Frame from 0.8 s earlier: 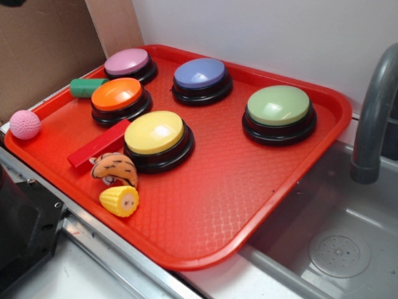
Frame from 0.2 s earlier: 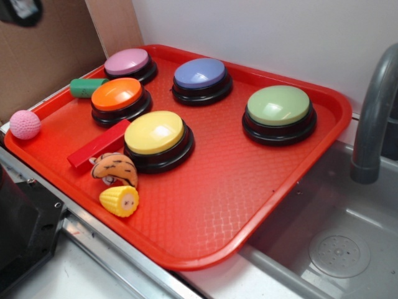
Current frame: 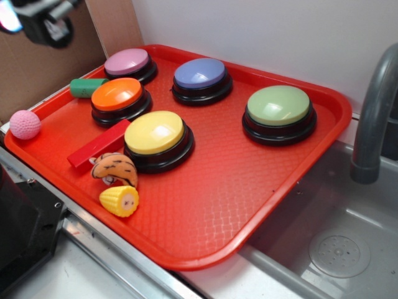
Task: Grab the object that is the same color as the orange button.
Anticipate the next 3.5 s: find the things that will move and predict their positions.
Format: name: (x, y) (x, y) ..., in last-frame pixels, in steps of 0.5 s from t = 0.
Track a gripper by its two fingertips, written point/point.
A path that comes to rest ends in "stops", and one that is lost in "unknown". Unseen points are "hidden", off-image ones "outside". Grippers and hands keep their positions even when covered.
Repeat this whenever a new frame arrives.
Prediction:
orange striped plush toy: (114, 170) (114, 170) (114, 170) (114, 170) (114, 170) (114, 171) (110, 161) (105, 132)
robot's right gripper: (23, 32)/(61, 42) (77, 96)/(117, 106) (89, 131)/(133, 141) (96, 157)/(143, 164) (107, 169)/(147, 175) (110, 171)/(145, 176) (104, 167)/(139, 171) (99, 136)/(135, 138)

